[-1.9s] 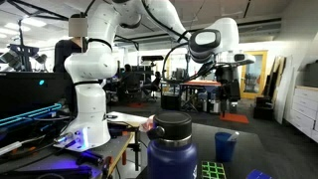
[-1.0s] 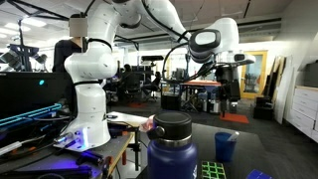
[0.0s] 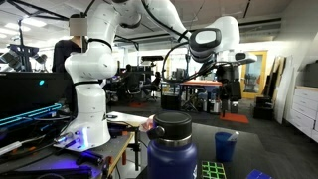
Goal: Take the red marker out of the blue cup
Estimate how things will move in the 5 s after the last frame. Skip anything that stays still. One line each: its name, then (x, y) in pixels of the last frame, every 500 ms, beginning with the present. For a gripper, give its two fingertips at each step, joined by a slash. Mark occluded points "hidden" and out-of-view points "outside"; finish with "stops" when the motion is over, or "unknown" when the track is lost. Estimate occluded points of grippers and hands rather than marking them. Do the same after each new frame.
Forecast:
gripper: (235, 113)/(226, 111) (236, 115)/(228, 112) (235, 121)/(229, 116) (229, 128)/(227, 121) (229, 134)/(228, 125) (234, 136)/(230, 129) (238, 136)/(234, 128) (237, 137)/(234, 129) (236, 138)/(234, 129) (234, 139)/(233, 130) (232, 140)/(232, 131)

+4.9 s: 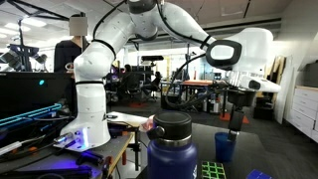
red-capped marker: (228, 144) (228, 144) (227, 144) (227, 144) (225, 142) (223, 139) (222, 129) (224, 121) (222, 115) (217, 110) (210, 111)
blue cup: (225, 147) (225, 147) (225, 147) (225, 147) (223, 147) (220, 148) stops
gripper: (232, 140)/(232, 131) (233, 141)/(232, 130) (233, 141)/(231, 132) (234, 141)/(232, 136) (235, 140)/(235, 138) (233, 137)/(232, 135) (229, 122)/(228, 121) (233, 110)/(231, 110) (235, 104)/(234, 104) (227, 102)/(225, 102) (219, 105)/(218, 104)

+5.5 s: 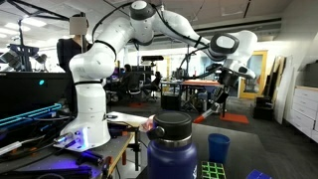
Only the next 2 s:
red-capped marker: (206, 114) (204, 118) (202, 123) (203, 130) (207, 141)
gripper: (214, 110)/(213, 110) (212, 114)/(211, 113) (210, 120)/(209, 119) (209, 126)/(208, 125) (212, 128)/(208, 123)

